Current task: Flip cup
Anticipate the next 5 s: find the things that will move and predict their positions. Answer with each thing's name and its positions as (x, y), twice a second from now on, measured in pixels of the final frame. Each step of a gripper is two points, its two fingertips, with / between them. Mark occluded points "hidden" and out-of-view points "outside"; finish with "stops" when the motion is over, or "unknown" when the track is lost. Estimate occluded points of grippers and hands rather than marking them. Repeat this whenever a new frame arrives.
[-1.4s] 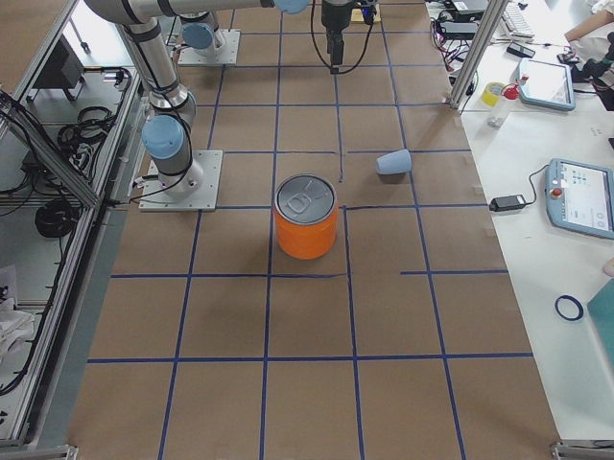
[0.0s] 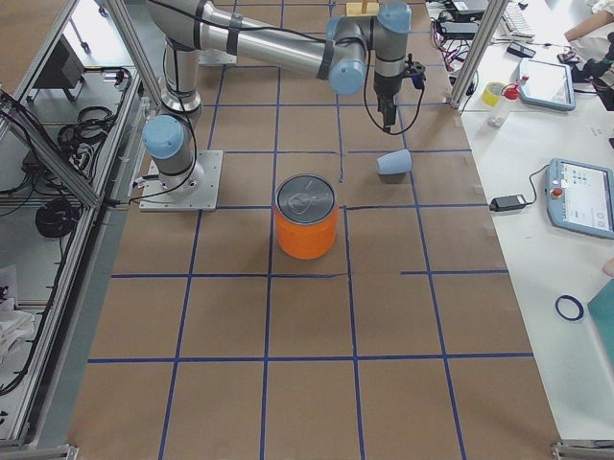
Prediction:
light blue cup: (394, 162) (394, 162) (394, 162) (394, 158) (394, 143) (392, 127) (376, 105) (360, 86) (352, 83) (349, 82) (346, 81)
left gripper: (388, 132)/(388, 121) (394, 147)/(393, 134) (399, 162)/(399, 148) (404, 169)/(403, 154) (405, 151)/(402, 138) (405, 133)/(399, 121) (388, 107)/(378, 98) (371, 83)/(357, 78) (363, 76)/(346, 75) (362, 69)/(344, 68) (361, 62)/(341, 62)

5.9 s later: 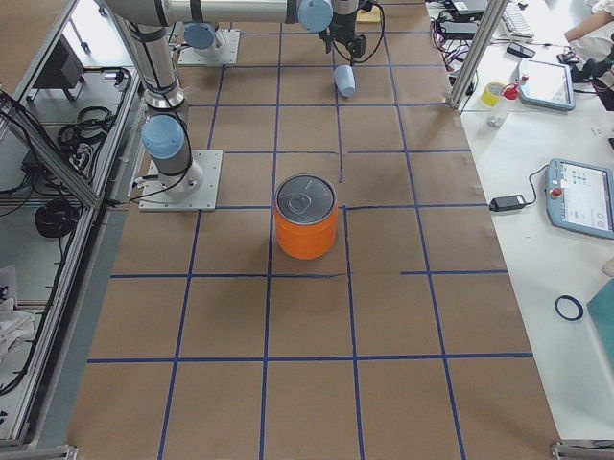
light blue cup: (344, 80) (344, 80) (344, 80) (344, 80) (345, 79) (345, 78) (347, 74) (355, 58) (363, 42) (369, 32) (368, 36)
left gripper: (349, 57)/(328, 53) (343, 62)/(329, 56) (337, 67)/(330, 60) (333, 70)/(331, 63) stops
right gripper: (370, 11)/(364, 8) (366, 27)/(355, 24) (361, 43)/(346, 41) (358, 56)/(339, 54) (356, 61)/(339, 60) (355, 66)/(338, 66) (356, 67)/(340, 66) (362, 54)/(349, 51) (369, 41)/(358, 36) (374, 32)/(365, 25) (373, 35)/(365, 27)

